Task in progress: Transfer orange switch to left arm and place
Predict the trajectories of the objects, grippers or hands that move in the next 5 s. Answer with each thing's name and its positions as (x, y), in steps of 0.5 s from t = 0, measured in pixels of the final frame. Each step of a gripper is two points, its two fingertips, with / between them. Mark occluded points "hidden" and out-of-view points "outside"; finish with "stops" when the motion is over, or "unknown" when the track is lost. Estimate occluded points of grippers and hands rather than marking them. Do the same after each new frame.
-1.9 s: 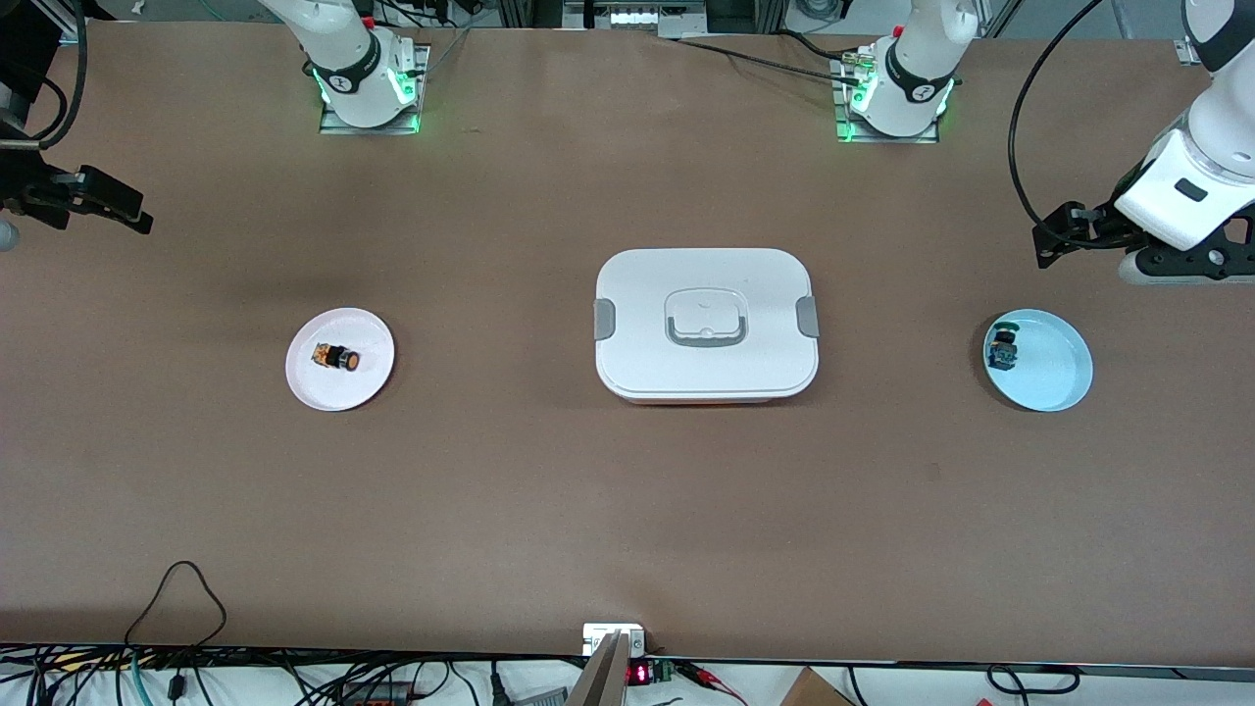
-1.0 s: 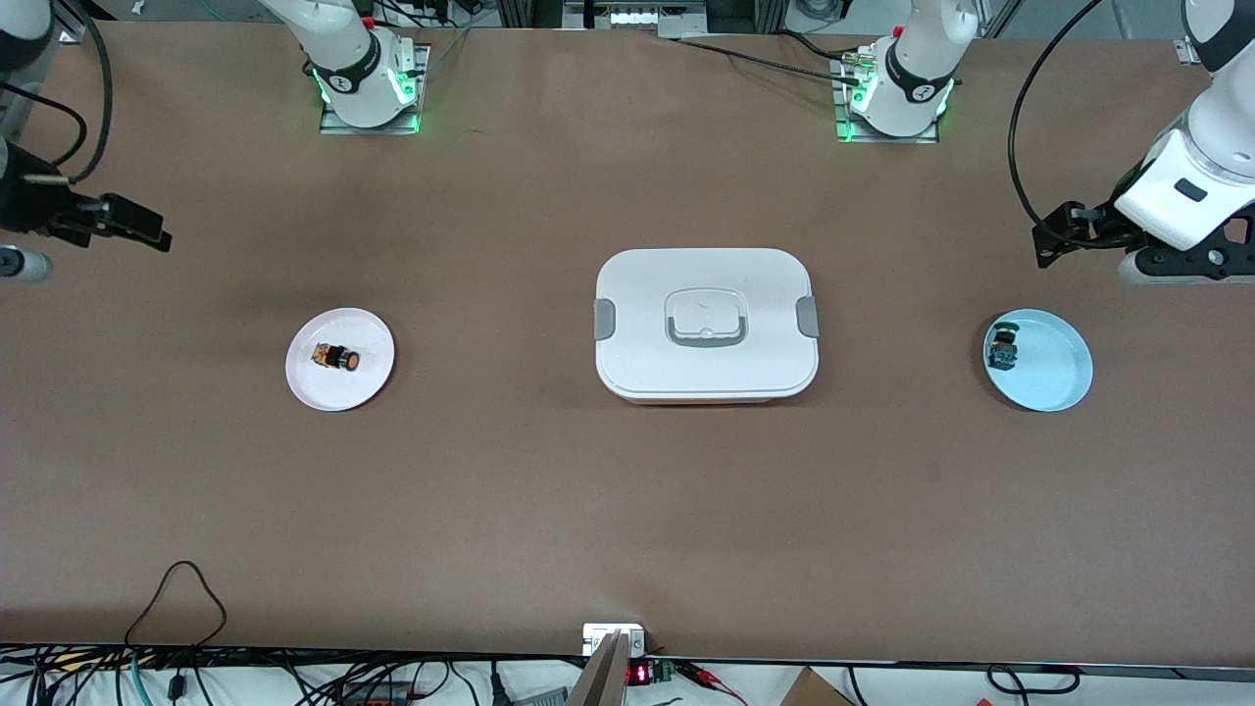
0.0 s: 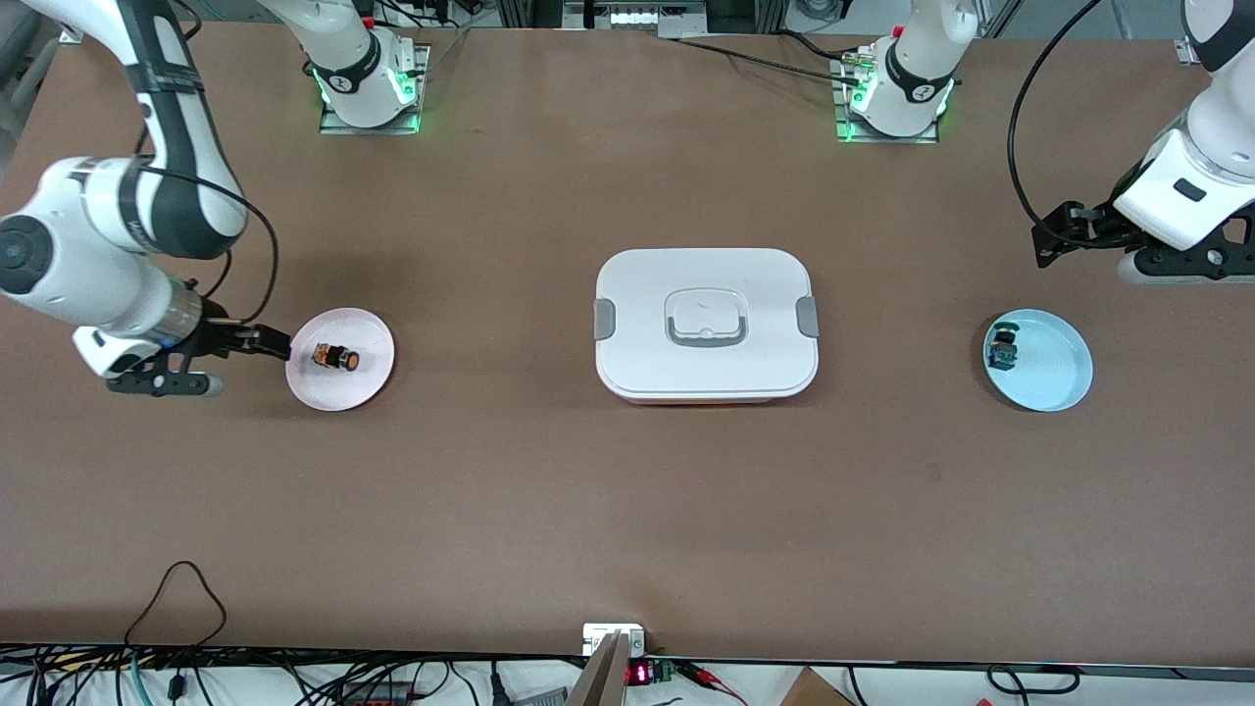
orange and black switch: (337, 357) (337, 357) (337, 357) (337, 357) (337, 357) (338, 357) (341, 354) (332, 352) (342, 333) (426, 290) (517, 246)
robot's left gripper: (1042, 260)/(1124, 259) (1042, 260)/(1124, 259) (1040, 257)/(1122, 256) (1040, 256)/(1122, 255) (1040, 256)/(1122, 255) (1040, 256)/(1122, 255) (1040, 256)/(1122, 255) (1040, 256)/(1122, 255) (999, 237)/(1073, 239) (939, 213)/(998, 222) (861, 190)/(886, 209)
robot's right gripper: (228, 352)/(284, 354) (280, 342)/(332, 344) (296, 351)/(345, 354) (303, 352)/(350, 358) (309, 348)/(354, 360) (312, 345)/(356, 357) (321, 349)/(355, 355) (314, 344)/(351, 347) (297, 354)/(341, 340) (392, 325)/(427, 282) (515, 280)/(526, 220)

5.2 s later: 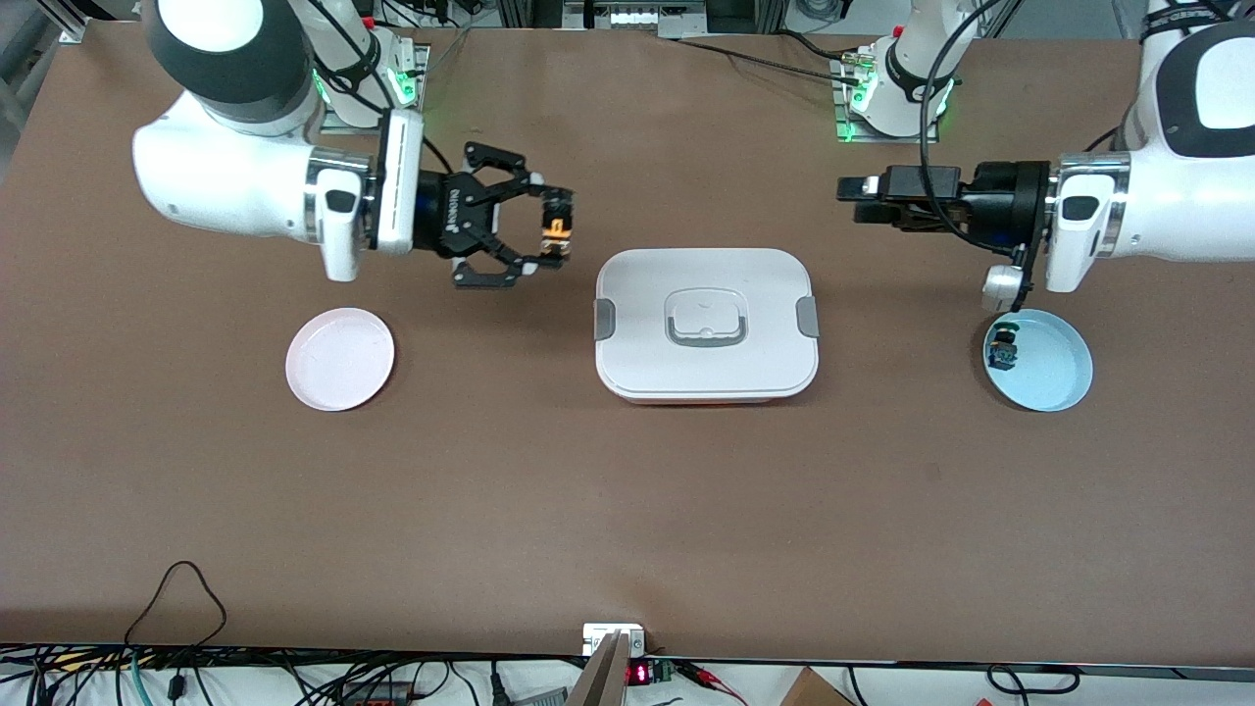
orange and black switch: (557, 229) (598, 203) (640, 177) (659, 165) (663, 167) (670, 170) (708, 205) (806, 261) (944, 327) (1021, 372) (1060, 378)
robot's left gripper: (839, 189)/(854, 211) (715, 188)/(731, 214) (659, 175)/(675, 203) (642, 167)/(654, 190) (642, 170)/(650, 184) (646, 175)/(653, 189) (669, 199)/(681, 214) (763, 252)/(785, 268) (878, 298)/(898, 319) (977, 336)/(988, 361) (1050, 361)/(1054, 385)
robot's right gripper: (559, 261)/(564, 199) (639, 219)/(637, 157) (668, 199)/(664, 133) (674, 196)/(671, 130) (678, 197)/(675, 131) (642, 232)/(643, 140) (516, 304)/(524, 218) (458, 328)/(468, 254) (416, 298)/(447, 260) (319, 270)/(374, 257) (147, 268)/(219, 267)

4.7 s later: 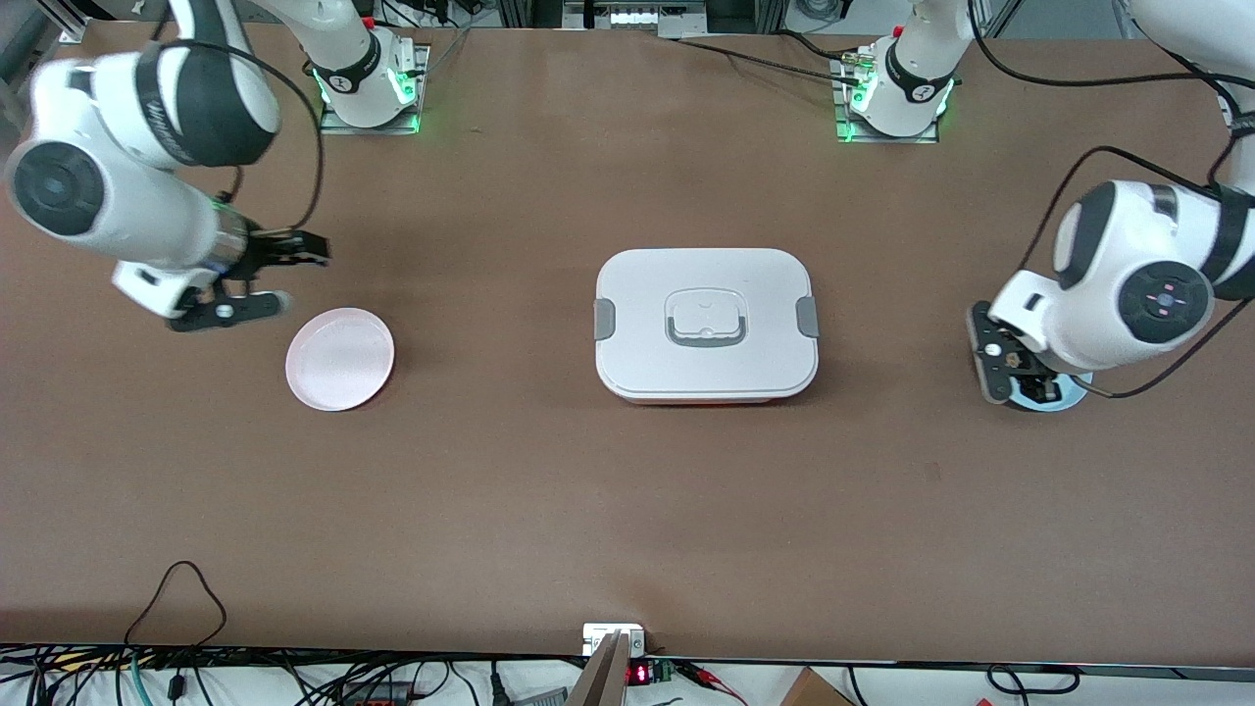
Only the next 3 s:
orange and black switch: (1037, 384) (1074, 375) (1059, 367) stops
robot's left gripper: (1005, 347)/(1011, 372) (1057, 365)/(1060, 388) (1048, 358)/(1051, 379) (1053, 349)/(1056, 385) (1081, 328)/(1092, 381) (1086, 288)/(1124, 340) (1062, 280)/(1126, 320)
robot's right gripper: (256, 272)/(320, 261) (109, 256)/(181, 262) (53, 249)/(130, 254) (70, 274)/(146, 278) (58, 279)/(136, 284) stops

